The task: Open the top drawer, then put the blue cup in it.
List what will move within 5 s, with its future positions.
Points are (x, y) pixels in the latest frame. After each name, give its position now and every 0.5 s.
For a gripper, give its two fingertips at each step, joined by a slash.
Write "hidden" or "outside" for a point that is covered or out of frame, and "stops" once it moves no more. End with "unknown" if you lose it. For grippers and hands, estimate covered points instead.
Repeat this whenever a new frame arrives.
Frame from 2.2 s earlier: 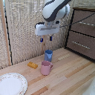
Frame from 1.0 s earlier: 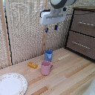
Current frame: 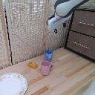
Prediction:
brown fabric drawer: (85, 23) (85, 23) (85, 23) (85, 23) (85, 23) (85, 23) (85, 23) (85, 23) (85, 23) (84, 23) (82, 25)
gripper: (64, 27)/(57, 32) (67, 27)/(60, 33) (69, 25)/(63, 32) (71, 21)/(65, 29) (74, 20)/(69, 29) (81, 21)/(77, 30) (90, 20)/(86, 29) (92, 21)/(88, 30) (90, 23)/(87, 30) (89, 24)/(88, 26) (84, 26)/(83, 27)

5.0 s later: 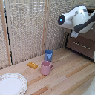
brown fabric drawer: (82, 25) (81, 26) (79, 28) stops
gripper: (84, 26)/(83, 27) (77, 28)/(77, 29) (77, 28)/(76, 31) (75, 25)/(73, 32) (70, 23)/(67, 32) (69, 27)/(65, 35) (71, 28)/(65, 36) (72, 29)/(65, 36) (69, 32)/(61, 37) (64, 36)/(56, 40) (60, 39)/(52, 42)

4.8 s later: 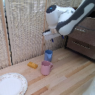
blue cup: (49, 56) (49, 56) (49, 56) (49, 56) (49, 55) (49, 55) (48, 55) (48, 55) (47, 51) (47, 44) (47, 35)
gripper: (62, 38)/(54, 41) (59, 42)/(51, 44) (58, 46)/(50, 48) (62, 49)/(54, 52) (59, 53)/(52, 54) (56, 54)/(49, 55) (55, 54)/(49, 55) (52, 54)/(51, 54) (52, 50)/(52, 50) (51, 43)/(50, 43) (52, 34)/(51, 34)

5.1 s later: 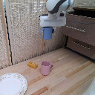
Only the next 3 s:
blue cup: (47, 33) (51, 23) (55, 12) hidden hidden hidden (78, 3)
gripper: (52, 33)/(52, 33) (56, 23)/(56, 23) (61, 13)/(61, 13) (66, 2)/(66, 2) outside outside (84, 2)/(84, 2)

